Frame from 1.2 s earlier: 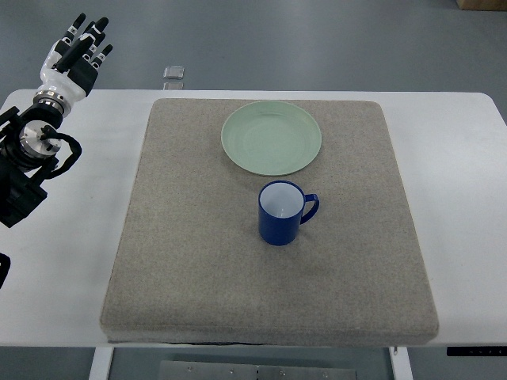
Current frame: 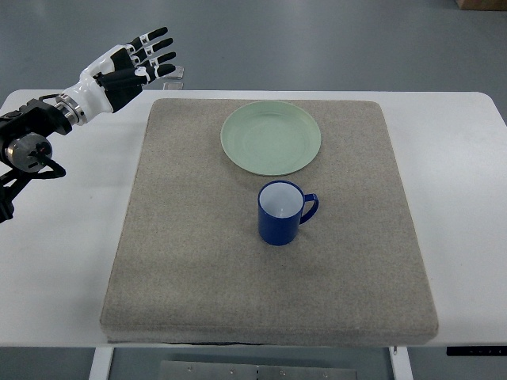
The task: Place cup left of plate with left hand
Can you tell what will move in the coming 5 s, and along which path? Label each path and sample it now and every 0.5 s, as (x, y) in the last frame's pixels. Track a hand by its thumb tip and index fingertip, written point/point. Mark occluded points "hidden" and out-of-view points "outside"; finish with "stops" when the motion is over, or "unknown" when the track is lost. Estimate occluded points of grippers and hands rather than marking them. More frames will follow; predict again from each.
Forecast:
blue mug with white interior: (284, 212) (284, 212) (284, 212) (284, 212) (284, 212) (284, 212) (284, 212) (285, 211) (286, 211) (285, 208) (286, 191)
black and white robot hand: (173, 68)/(166, 30) (196, 148)/(210, 98) (223, 203)/(245, 149) (245, 219)/(265, 165) (259, 223)/(278, 169) (271, 229)/(292, 175) (277, 232)/(297, 178) (282, 231)/(300, 175) (286, 229)/(304, 176) (289, 222)/(298, 178) (291, 202)/(296, 162)

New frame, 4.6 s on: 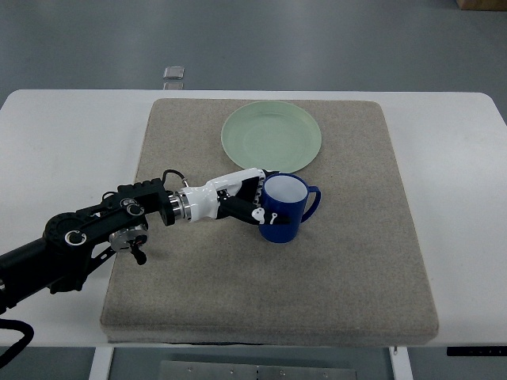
blue mug with white interior: (285, 207) (286, 188) (241, 138) (201, 122) (170, 112) (175, 126) (171, 125) (169, 123) (167, 126) stops
black and white robot hand: (290, 220)/(296, 178) (291, 199)/(295, 159) (248, 146)/(241, 111) (212, 130)/(198, 93) (184, 120)/(165, 83) (191, 133)/(171, 97) (188, 131)/(166, 96) (185, 131)/(161, 94) (185, 130)/(161, 88) (185, 114)/(162, 68) (158, 57)/(130, 17)

